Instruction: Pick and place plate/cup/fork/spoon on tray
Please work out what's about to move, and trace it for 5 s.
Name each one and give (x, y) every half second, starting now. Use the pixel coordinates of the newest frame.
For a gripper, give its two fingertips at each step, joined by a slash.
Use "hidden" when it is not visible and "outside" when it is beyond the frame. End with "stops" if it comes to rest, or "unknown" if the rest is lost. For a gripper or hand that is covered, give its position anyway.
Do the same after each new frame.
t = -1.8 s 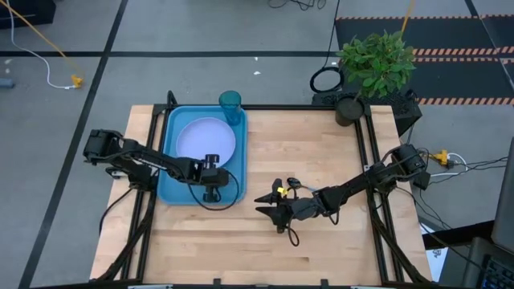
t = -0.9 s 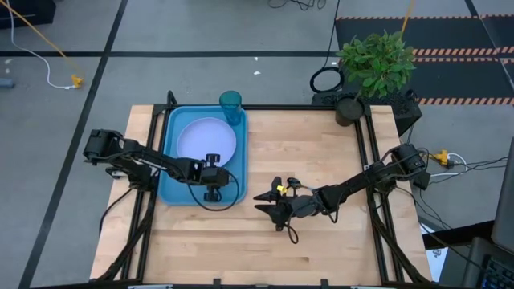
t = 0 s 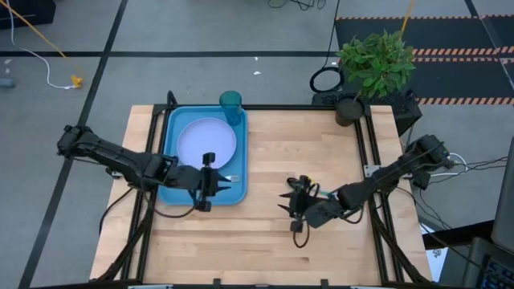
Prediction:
metal spoon with teal handle: (311, 188) (311, 188) (311, 188) (311, 188) (311, 188) (311, 187) (309, 183) (303, 174) (293, 160) (286, 159) (280, 161)
robot's left gripper: (231, 182)/(231, 187) (234, 188)/(234, 193) (235, 182)/(235, 188) (234, 180)/(234, 185) (234, 180)/(234, 185) (245, 181)/(245, 186) (247, 172)/(247, 177) (249, 161)/(250, 166) (261, 159)/(264, 169) (278, 165)/(279, 177) (281, 167)/(282, 179)
robot's right gripper: (278, 203)/(280, 196) (304, 196)/(306, 189) (304, 195)/(307, 188) (304, 198)/(306, 189) (304, 188)/(306, 181) (307, 186)/(308, 185) (305, 185)/(305, 185) (299, 173)/(299, 173) (290, 153)/(290, 153) (286, 154)/(286, 154) (277, 159)/(277, 159)

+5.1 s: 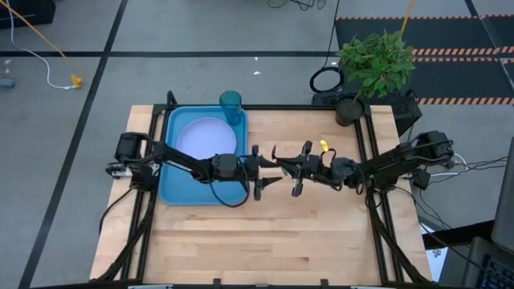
metal spoon with teal handle: (279, 161) (279, 161) (279, 161) (279, 161) (279, 162) (277, 163) (273, 164) (270, 167) (271, 169) (273, 164) (278, 156)
robot's left gripper: (282, 167)/(282, 178) (282, 165)/(283, 176) (282, 164)/(283, 176) (283, 168)/(283, 174) (286, 169)/(286, 175) (287, 170)/(287, 174) (286, 169)/(286, 170) (275, 171)/(275, 171) (275, 176)/(275, 176) (273, 166)/(273, 170) (270, 151)/(273, 158)
robot's right gripper: (276, 159)/(276, 159) (276, 159)/(276, 159) (276, 159)/(276, 159) (276, 158)/(276, 158) (276, 158)/(276, 158) (276, 158)/(276, 158) (275, 160)/(276, 158) (273, 168)/(274, 160) (267, 171)/(267, 167) (271, 158)/(271, 158) (280, 147)/(280, 147)

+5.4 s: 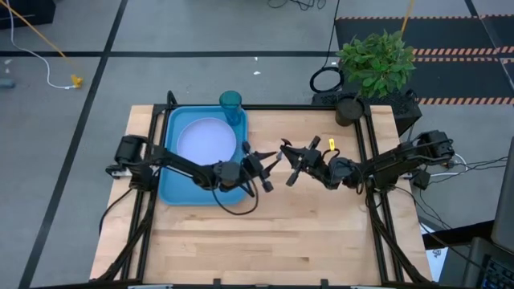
metal spoon with teal handle: (283, 149) (284, 148) (284, 149) (283, 151) (281, 158) (278, 171) (276, 188) (277, 192) (277, 193) (278, 195) (277, 186)
robot's left gripper: (277, 153)/(281, 159) (282, 147)/(287, 153) (282, 146)/(286, 151) (285, 147)/(286, 148) (286, 155)/(286, 155) (281, 174)/(281, 174) (280, 191)/(280, 191) (277, 194)/(277, 195) (276, 196)/(276, 196) (277, 196)/(276, 198) (277, 183)/(276, 187)
robot's right gripper: (281, 146)/(281, 146) (280, 147)/(280, 147) (281, 147)/(281, 146) (281, 146)/(281, 146) (277, 156)/(280, 151) (281, 172)/(282, 164) (277, 189)/(276, 185) (279, 196)/(277, 190) (277, 198)/(275, 195) (276, 197)/(276, 197) (275, 186)/(275, 186)

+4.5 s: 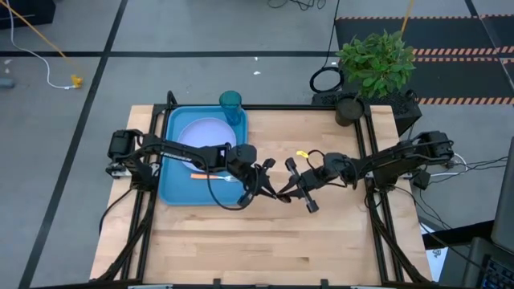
metal spoon with teal handle: (278, 195) (277, 186) (276, 177) (275, 190) (274, 196) stops
robot's left gripper: (277, 196)/(276, 198) (277, 183)/(276, 187) (278, 171)/(277, 175) (275, 192)/(275, 192) (275, 198)/(275, 199) stops
robot's right gripper: (276, 197)/(276, 197) (275, 186)/(275, 186) (276, 174)/(276, 174) (279, 194)/(278, 190) (278, 203)/(274, 195) (276, 201)/(276, 201) stops

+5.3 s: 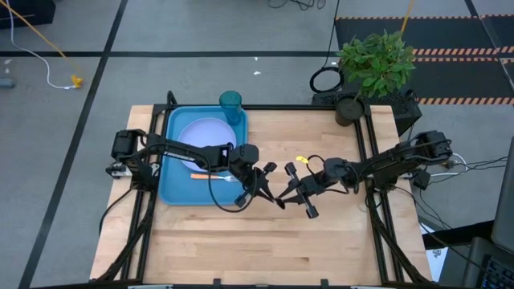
metal spoon with teal handle: (275, 199) (267, 201) (271, 201) (274, 196) (275, 187) (277, 179) (277, 179) (277, 181) (273, 189) (269, 197) (269, 197)
robot's left gripper: (274, 200)/(274, 201) (271, 203)/(271, 203) (272, 201)/(272, 202) (272, 201)/(272, 201) (279, 176)/(277, 183) (281, 174)/(279, 181) (287, 177)/(286, 183) (285, 186)/(285, 187) (282, 198)/(282, 199) (274, 205)/(274, 205) (274, 205)/(274, 205)
robot's right gripper: (277, 204)/(276, 202) (270, 208)/(270, 208) (271, 210)/(268, 205) (270, 207)/(269, 206) (272, 193)/(272, 193) (279, 174)/(279, 174) (278, 174)/(278, 174) (278, 178)/(278, 178) (274, 197)/(272, 192) (277, 207)/(275, 204) (276, 207)/(274, 203)

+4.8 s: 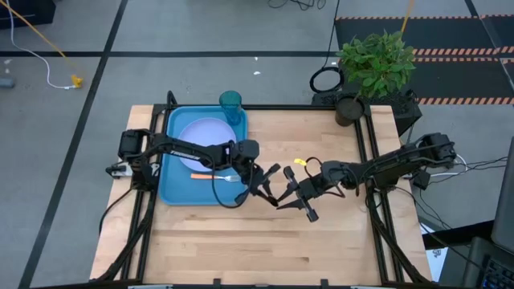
metal spoon with teal handle: (269, 197) (269, 197) (267, 195) (268, 194) (269, 194) (270, 193) (272, 191) (274, 189) (275, 173) (288, 159) (300, 148)
robot's left gripper: (274, 205)/(274, 205) (273, 206)/(273, 206) (270, 203)/(270, 203) (269, 204)/(269, 204) (266, 204)/(265, 205) (268, 202)/(267, 202) (267, 203)/(266, 203) (270, 194)/(269, 195) (273, 171)/(272, 176) (284, 150)/(285, 157) (290, 145)/(293, 152)
robot's right gripper: (276, 207)/(274, 203) (276, 207)/(274, 203) (274, 201)/(272, 197) (271, 201)/(268, 192) (269, 202)/(267, 195) (266, 205)/(264, 198) (265, 201)/(265, 201) (267, 194)/(267, 194) (274, 178)/(274, 178) (295, 151)/(295, 151) (299, 144)/(299, 144)

